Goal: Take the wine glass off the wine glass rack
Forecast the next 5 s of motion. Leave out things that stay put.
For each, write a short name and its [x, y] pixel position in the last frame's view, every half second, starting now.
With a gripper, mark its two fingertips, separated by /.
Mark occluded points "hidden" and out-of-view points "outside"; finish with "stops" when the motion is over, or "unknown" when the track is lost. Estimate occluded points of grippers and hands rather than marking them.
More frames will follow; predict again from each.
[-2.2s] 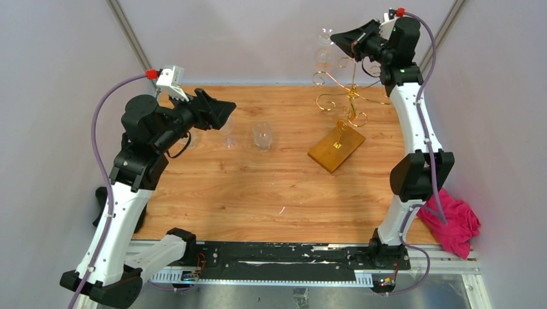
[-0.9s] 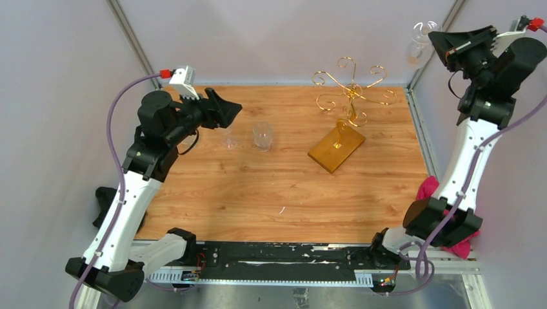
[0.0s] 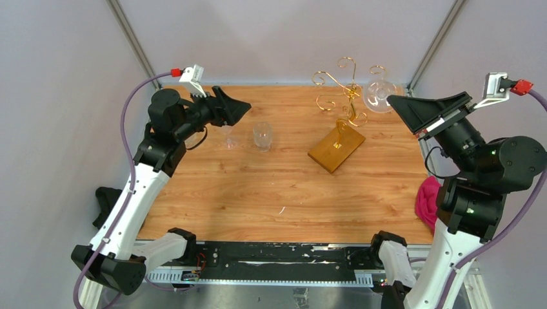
clear wine glass: [381, 96] [353, 108] [347, 92] [326, 88] [288, 106] [282, 115] [275, 124] [264, 132] [257, 136] [248, 135] [236, 129]
robot's left gripper: [234, 103]/[250, 104] [244, 96]/[257, 99] [257, 91]/[259, 107] [268, 103]/[260, 122] [270, 102]/[262, 120] [268, 105]/[259, 123] [248, 118]/[240, 135] [238, 133]/[233, 145] [235, 136]/[230, 146] [231, 137]/[228, 146] [219, 136]/[220, 144]
robot's right gripper: [391, 93]/[391, 93] [373, 107]/[373, 107] [377, 91]/[376, 91] [356, 94]/[355, 93] [315, 105]/[314, 104] [317, 109]/[317, 108] [315, 118]/[315, 117] [306, 126]/[305, 126] [298, 127]/[297, 127] [292, 126]/[292, 125] [285, 122]/[276, 118]

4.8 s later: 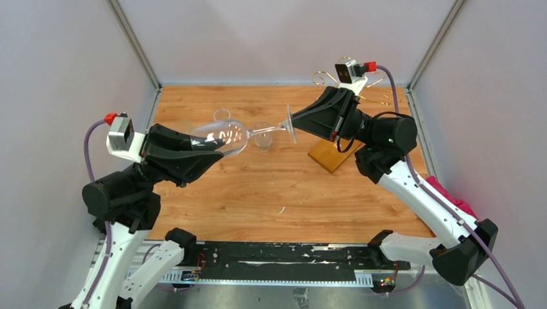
clear wine glass: [243, 133] [229, 126] [194, 102] [170, 103] [196, 125] [211, 138] [214, 141] [220, 149] [230, 150] [240, 151] [241, 155]
robot's left gripper: [224, 137]/[223, 146] [213, 135]/[213, 142] [187, 121]/[189, 124] [165, 115]/[171, 115] [195, 133]/[200, 134] [208, 140]/[213, 141] [212, 144]/[217, 145] [222, 146]/[227, 148] [236, 144]/[240, 146] [242, 150]/[246, 152] [243, 157]/[247, 158]
robot's right gripper: [288, 121]/[285, 120] [285, 123]/[273, 119] [287, 133]/[277, 124] [292, 138]/[289, 125] [293, 140]/[291, 126] [294, 137]/[295, 122] [296, 137]/[301, 121] [305, 131]/[318, 116] [317, 129]/[336, 116] [319, 129]/[339, 116] [321, 127]/[343, 115]

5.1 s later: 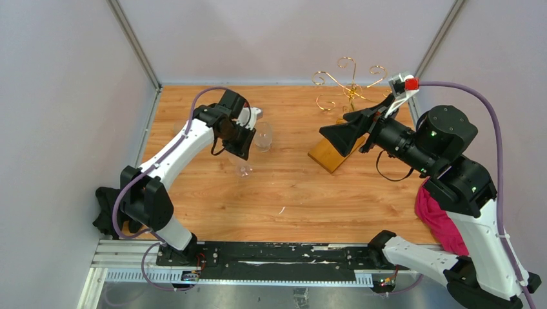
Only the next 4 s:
robot's left gripper: [243, 157]/[247, 158] [246, 157]/[249, 159] [245, 156]/[249, 157] [238, 153]/[251, 157] [237, 147]/[254, 153] [236, 133]/[255, 139] [216, 118]/[240, 127] [200, 125]/[225, 132] [198, 123]/[224, 129]
robot's right gripper: [321, 126]/[343, 114] [321, 126]/[344, 114] [321, 125]/[344, 113] [321, 126]/[343, 114] [321, 127]/[344, 115] [321, 126]/[344, 115] [333, 119]/[361, 114] [364, 123]/[398, 124] [371, 122]/[406, 125]

